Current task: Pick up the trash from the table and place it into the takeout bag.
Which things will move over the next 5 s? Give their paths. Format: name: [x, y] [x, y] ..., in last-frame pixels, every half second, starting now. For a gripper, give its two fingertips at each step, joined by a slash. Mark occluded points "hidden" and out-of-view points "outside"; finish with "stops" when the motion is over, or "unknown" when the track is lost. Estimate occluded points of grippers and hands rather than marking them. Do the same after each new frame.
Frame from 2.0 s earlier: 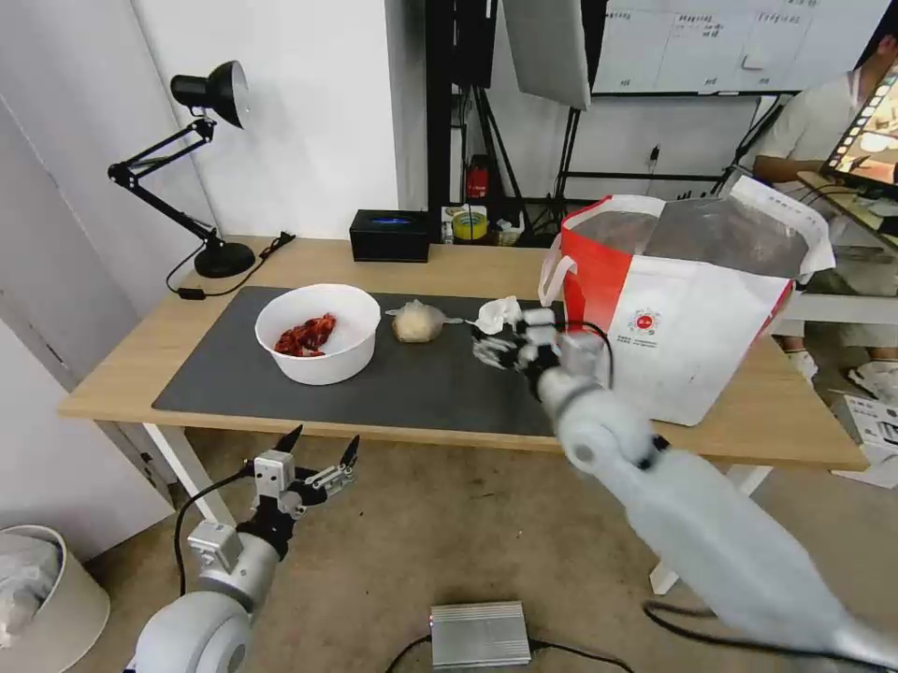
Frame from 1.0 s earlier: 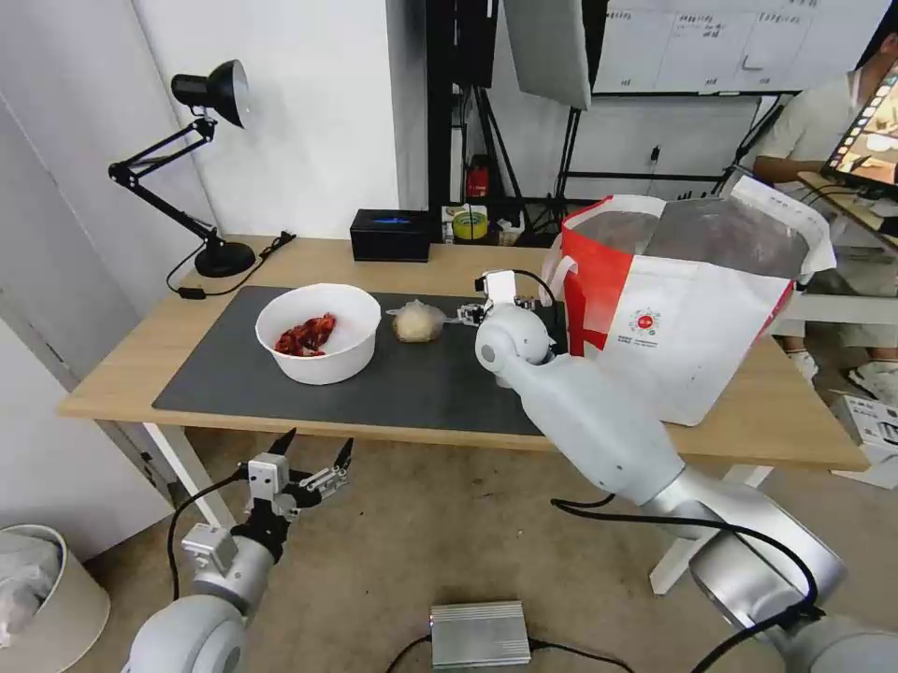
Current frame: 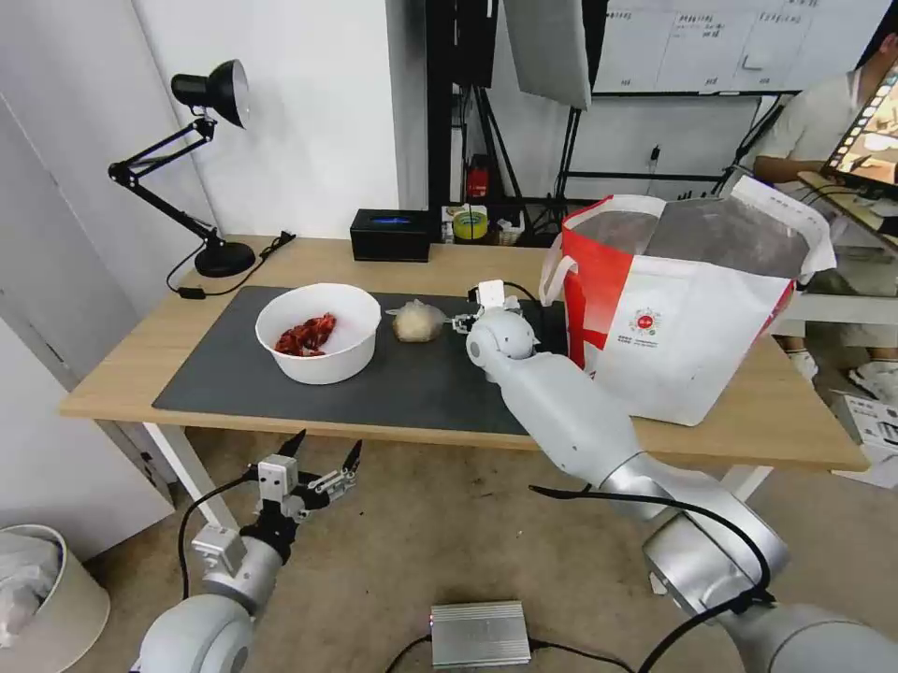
crumpled white tissue: hidden hidden hidden hidden [504, 321] [586, 266] [668, 211] [690, 215] [699, 231] [696, 230] hidden
robot's left gripper: [302, 434]/[361, 443] [305, 435]/[363, 445] [308, 436]/[367, 447] [309, 437]/[368, 448] [306, 436]/[365, 447] [311, 437]/[371, 448] [320, 438]/[379, 450] stops
robot's right gripper: [510, 312]/[463, 317] [506, 318]/[473, 321] [497, 329]/[490, 329] [495, 329]/[495, 329] [509, 326]/[509, 326] [615, 235]/[614, 235] [672, 207]/[672, 207] [691, 236]/[691, 236] [699, 244]/[696, 243] [724, 252]/[683, 239] [743, 243]/[672, 225]

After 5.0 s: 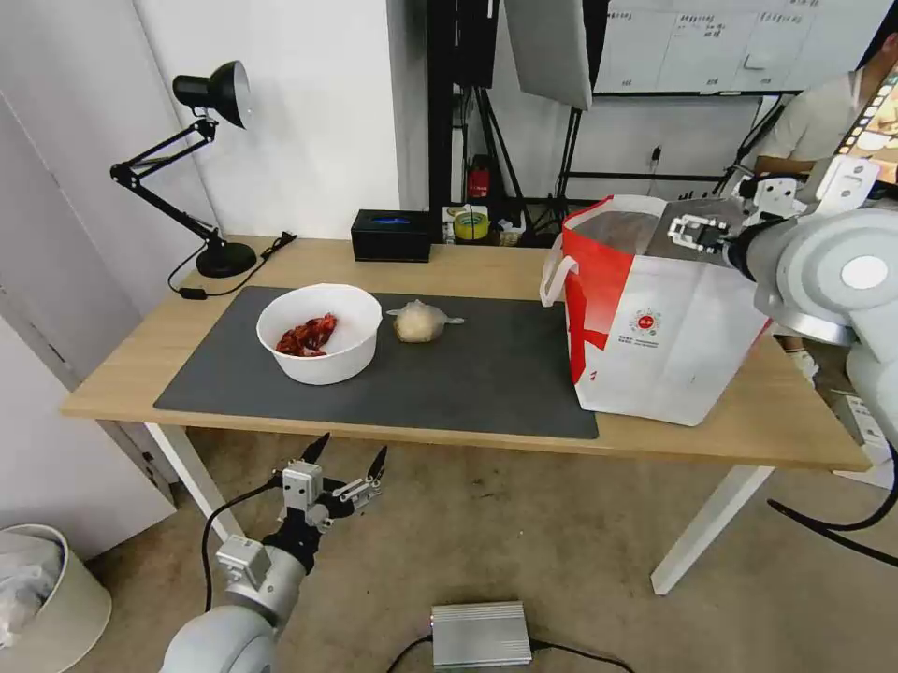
robot's left gripper: [326, 437]/[386, 450] [318, 430]/[379, 443] [294, 418]/[357, 427] [286, 418]/[350, 426] [290, 423]/[352, 432] [290, 427]/[352, 435] [291, 424]/[353, 432] [306, 424]/[367, 434] [297, 427]/[358, 435] stops
robot's right gripper: [743, 243]/[672, 225] [702, 181]/[626, 188] [615, 263]/[549, 286] [620, 360]/[555, 374] [621, 422]/[557, 431] [617, 433]/[554, 441] [604, 414]/[543, 423] [571, 323]/[517, 336] [502, 297]/[456, 310] [466, 297]/[423, 312] [443, 297]/[401, 314]

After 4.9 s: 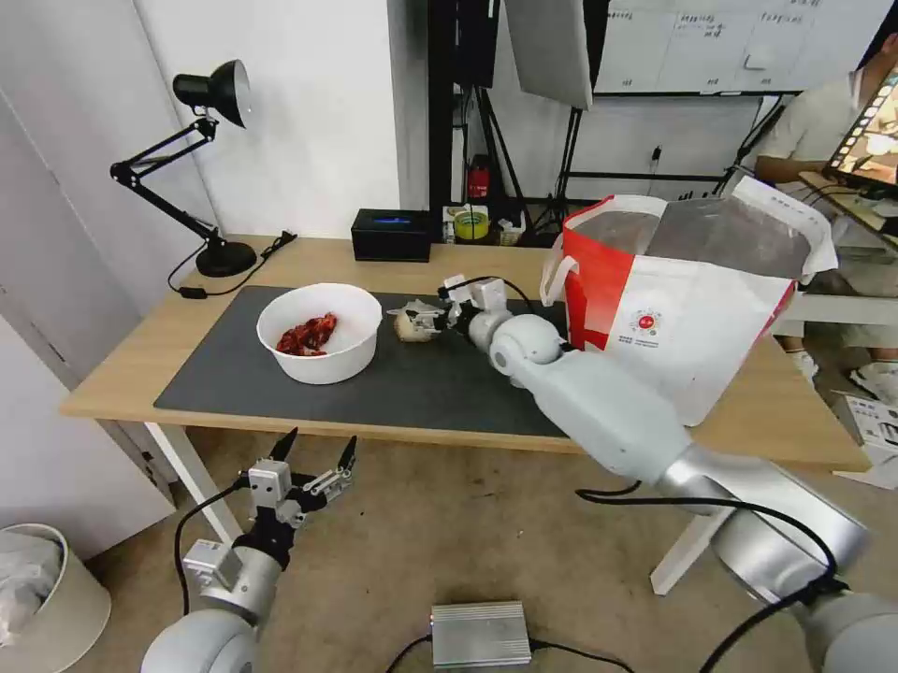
plastic-wrapped bun: [418, 323] [418, 323] [418, 323] [415, 323] [432, 310] [474, 316] [515, 323] [585, 261] [665, 176] [700, 182] [707, 198]
robot's left gripper: [294, 432]/[355, 439] [295, 433]/[356, 440] [296, 435]/[357, 442] [294, 439]/[355, 446] [295, 436]/[356, 443] [303, 440]/[365, 448] [311, 441]/[373, 451] [308, 450]/[373, 460] [312, 451]/[377, 461] [319, 450]/[382, 461] [324, 451]/[385, 462]
robot's right gripper: [448, 297]/[406, 313] [424, 302]/[384, 319] [423, 307]/[383, 325] [425, 317]/[392, 332] [436, 308]/[424, 312] [471, 332]/[467, 333] [523, 345]/[519, 347] [578, 241]/[572, 242] [667, 169]/[661, 170] [697, 187]/[691, 188] [709, 209]/[689, 209]

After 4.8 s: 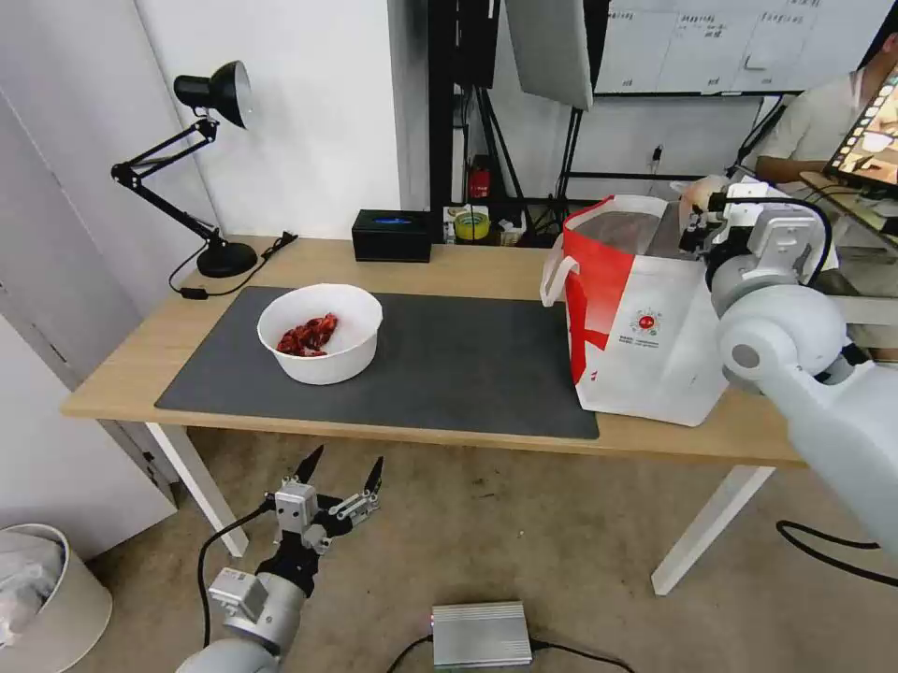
robot's left gripper: [320, 450]/[382, 460] [325, 452]/[386, 462] [325, 453]/[387, 463] [316, 445]/[378, 454] [291, 440]/[356, 447] [287, 437]/[352, 443] [286, 438]/[351, 444] [275, 432]/[341, 436] [204, 364]/[272, 358] [200, 310]/[261, 296] [222, 309]/[277, 300]
robot's right gripper: [705, 205]/[699, 205] [724, 209]/[677, 209] [741, 208]/[664, 210] [682, 193]/[610, 201] [602, 287]/[541, 309] [589, 375]/[529, 397] [596, 408]/[536, 427] stops

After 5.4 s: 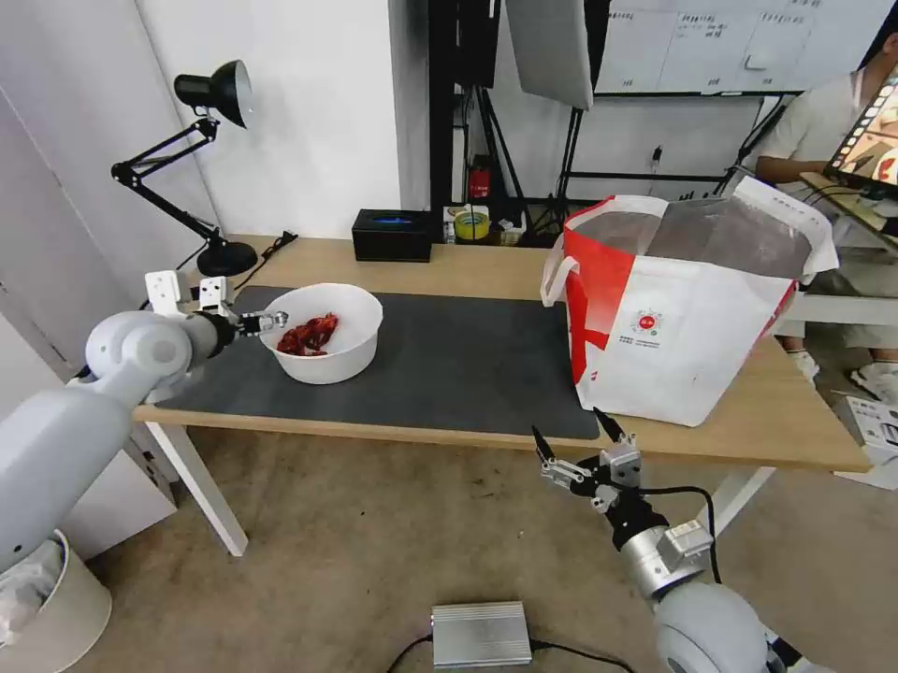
white bowl with red food scraps: [320, 334] [320, 334] [320, 334] [320, 334] [332, 336] [362, 292] [437, 227] [533, 163] [620, 140] [632, 152] [643, 173]
robot's left gripper: [238, 322]/[291, 316] [248, 333]/[300, 325] [246, 339]/[286, 332] [272, 338]/[282, 336] [282, 331]/[282, 331] [309, 273]/[309, 273] [382, 191]/[383, 191] [467, 150]/[468, 150] [541, 135]/[541, 135] [556, 148]/[556, 147] [580, 174]/[581, 174]

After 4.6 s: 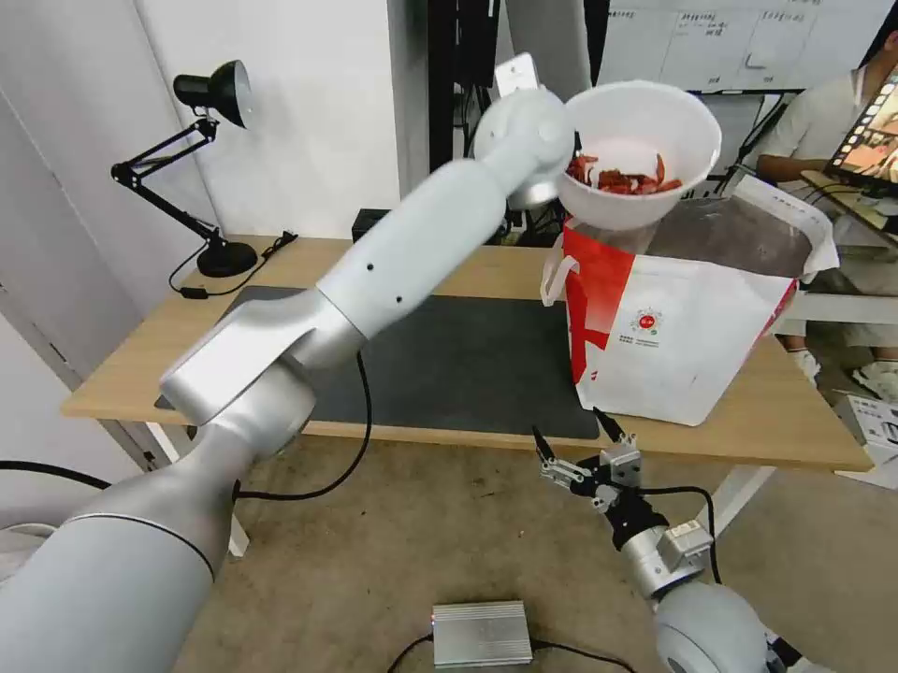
white bowl with red food scraps: [634, 154] [645, 177] [656, 200] [685, 215] hidden hidden hidden hidden hidden hidden hidden
robot's left gripper: [557, 155]/[558, 155] [583, 175]/[583, 175] [579, 193]/[579, 193] [608, 197]/[609, 197] [595, 214]/[606, 214] [564, 202]/[615, 200] [454, 221]/[515, 216] [319, 282]/[371, 275] [270, 320]/[325, 317] [233, 350]/[294, 345] [217, 391]/[281, 389]

